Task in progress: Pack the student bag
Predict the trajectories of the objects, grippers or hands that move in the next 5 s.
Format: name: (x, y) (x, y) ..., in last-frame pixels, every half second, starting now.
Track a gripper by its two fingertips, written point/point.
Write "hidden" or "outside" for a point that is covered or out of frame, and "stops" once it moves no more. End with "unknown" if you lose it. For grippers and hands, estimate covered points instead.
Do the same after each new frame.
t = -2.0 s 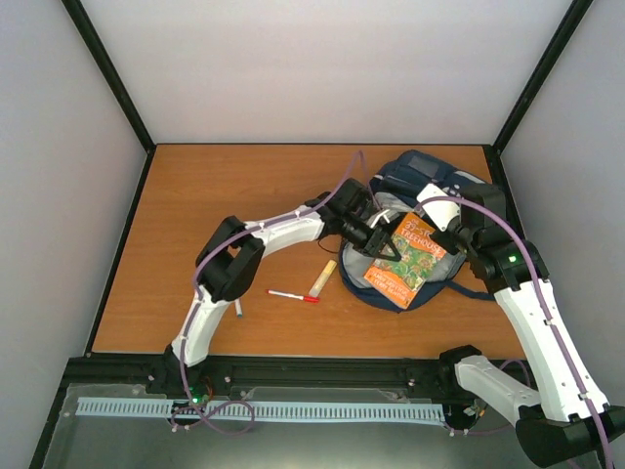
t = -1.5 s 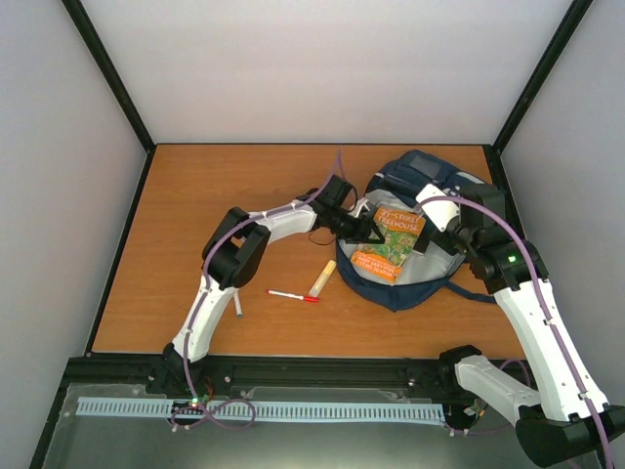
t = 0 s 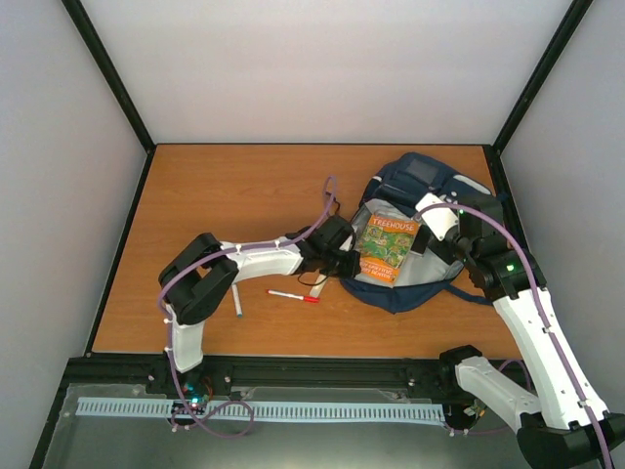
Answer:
orange and green book: (387, 249) (388, 248) (392, 244) (397, 242) (400, 240) (404, 238) (406, 236) hidden hidden hidden hidden
navy blue backpack: (415, 231) (417, 231) (419, 232) (420, 235) (421, 235) (422, 236) (423, 237) (424, 239) stops
left gripper: (360, 271)/(359, 265) (363, 268)/(363, 262) (368, 261)/(367, 255) (372, 255)/(371, 249) (375, 256)/(374, 250) (378, 258)/(376, 252) (379, 260)/(377, 254) (372, 262)/(371, 255) (353, 258)/(352, 247) (351, 250)/(350, 243) (356, 249)/(355, 243)
right gripper: (418, 221)/(422, 217) (415, 236)/(419, 232) (412, 253)/(416, 249) (411, 258)/(415, 255) (411, 260)/(415, 256) (410, 261)/(414, 257) (409, 267)/(413, 263) (407, 282)/(411, 278) (406, 289)/(410, 285) (415, 281)/(416, 276) (434, 275)/(430, 268)

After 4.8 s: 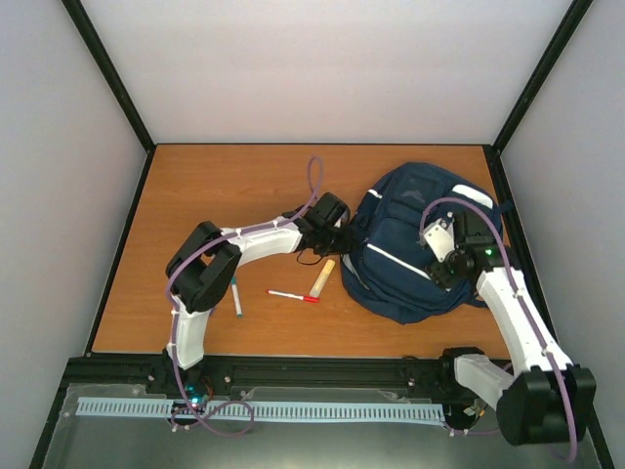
navy blue backpack: (422, 241) (419, 242) (410, 242) (400, 243) stops
left gripper: (357, 247)/(356, 241) (352, 254)/(352, 248) (373, 282)/(373, 274) (375, 304)/(379, 290) (338, 274)/(342, 264) (337, 267)/(339, 260) (335, 274)/(337, 267) (330, 270)/(330, 262) (328, 266)/(327, 258) (334, 267)/(334, 261) (341, 267)/(340, 261)
right gripper: (431, 276)/(427, 269) (442, 273)/(437, 265) (445, 258)/(441, 250) (442, 243)/(438, 236) (437, 248)/(434, 239) (428, 269)/(424, 261) (406, 282)/(402, 274) (369, 298)/(366, 290) (352, 295)/(350, 288) (351, 282)/(348, 276) (357, 274)/(354, 269)

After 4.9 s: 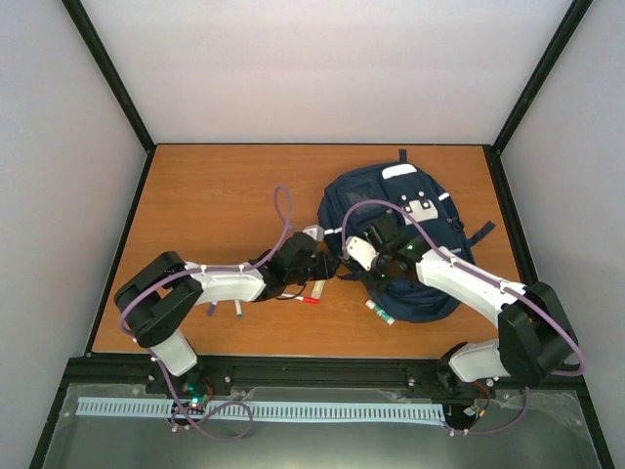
navy blue backpack: (396, 241) (396, 241) (396, 241) (396, 241) (396, 241) (396, 241) (396, 242) (395, 242) (394, 241) (386, 234) (375, 225)
left gripper: (340, 267)/(339, 261) (348, 268)/(347, 260) (350, 265)/(349, 259) (349, 264)/(348, 260) (347, 264)/(346, 260) (341, 270)/(340, 266) (343, 278)/(342, 272) (349, 285)/(349, 278) (353, 289)/(353, 280) (355, 288)/(354, 281) (361, 289)/(360, 282)
right gripper: (356, 275)/(353, 269) (358, 274)/(355, 268) (360, 274)/(357, 268) (360, 274)/(357, 268) (360, 274)/(357, 268) (360, 274)/(357, 268) (356, 281)/(353, 274) (378, 264)/(374, 256) (407, 269)/(403, 261) (413, 268)/(409, 261) (405, 261)/(401, 255)

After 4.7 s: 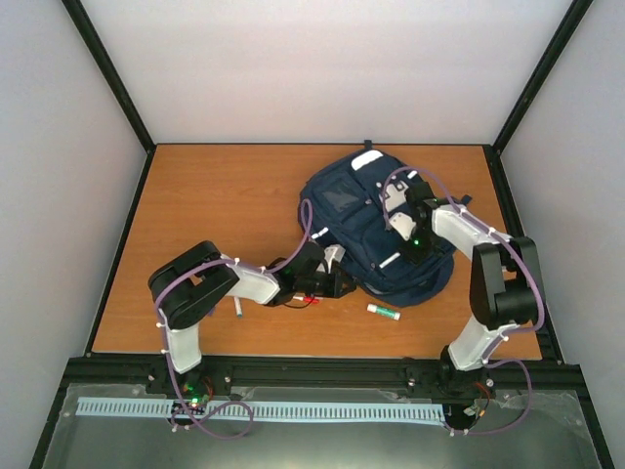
navy blue backpack: (378, 227) (372, 223) (367, 219) (363, 216) (365, 213) (366, 211) stops
left gripper: (356, 287)/(355, 281) (365, 290)/(364, 282) (374, 292)/(373, 282) (379, 293)/(378, 281) (366, 285)/(365, 274) (353, 277)/(351, 267) (347, 270)/(346, 261) (346, 270)/(345, 261) (346, 271)/(346, 262) (348, 273)/(348, 263) (352, 277)/(353, 266)
right gripper: (404, 257)/(400, 250) (405, 265)/(401, 259) (406, 274)/(402, 267) (407, 280)/(404, 274) (408, 276)/(405, 270) (409, 272)/(407, 266) (411, 271)/(408, 265) (400, 277)/(398, 270) (396, 274)/(394, 267) (395, 269)/(392, 263) (395, 265)/(393, 259)

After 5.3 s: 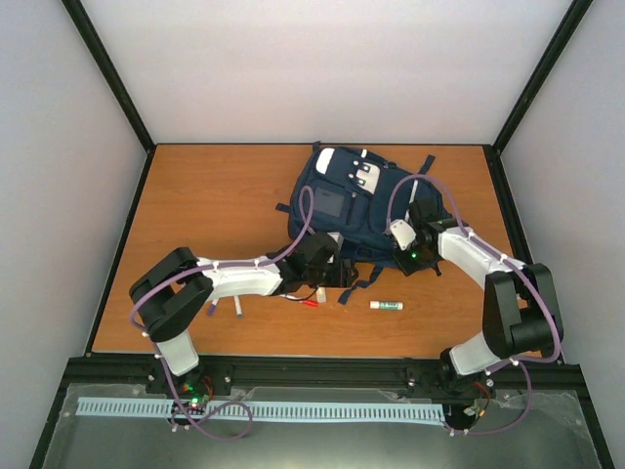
navy blue backpack: (366, 208) (366, 208) (366, 208) (366, 208) (366, 208) (366, 208) (366, 208) (368, 211) (370, 214) (376, 218) (395, 223)
left gripper: (356, 281)/(356, 269) (374, 272)/(373, 263) (378, 267)/(376, 260) (375, 267)/(374, 260) (373, 267)/(372, 260) (374, 266)/(373, 259) (375, 266)/(374, 259) (367, 265)/(366, 258) (359, 261)/(358, 254) (353, 253)/(352, 247) (349, 235)/(347, 229)
right gripper: (397, 265)/(394, 259) (397, 266)/(394, 260) (398, 273)/(395, 267) (398, 272)/(395, 266) (395, 273)/(392, 267) (395, 269)/(393, 263) (399, 271)/(396, 265) (411, 276)/(408, 270) (422, 280)/(419, 274) (426, 289)/(423, 283) (400, 293)/(397, 287)

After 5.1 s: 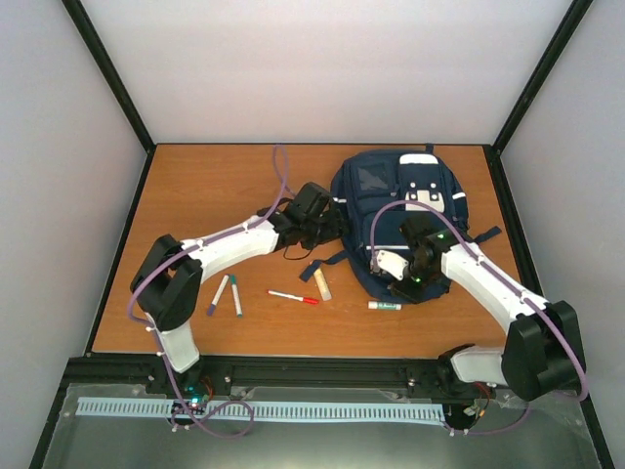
navy blue backpack: (400, 224) (399, 226) (398, 226) (398, 226) (398, 226) (397, 228) (395, 228) (395, 228) (389, 228) stops
white and green glue stick: (385, 306) (374, 308) (374, 308) (374, 308) (374, 308) stops
left gripper: (348, 231)/(346, 224) (357, 260)/(357, 251) (353, 268)/(353, 259) (357, 273)/(358, 265) (355, 277)/(355, 269) (348, 277)/(348, 269) (341, 272)/(341, 265) (334, 260)/(333, 253) (354, 273)/(354, 265) (365, 280)/(365, 273) (364, 280)/(364, 273)
right gripper: (393, 294)/(390, 287) (381, 291)/(379, 284) (379, 289)/(377, 282) (383, 288)/(381, 281) (398, 288)/(396, 281) (425, 287)/(423, 281) (455, 280)/(452, 273) (457, 279)/(454, 272) (436, 284)/(433, 277) (430, 286)/(427, 280) (443, 283)/(440, 278)

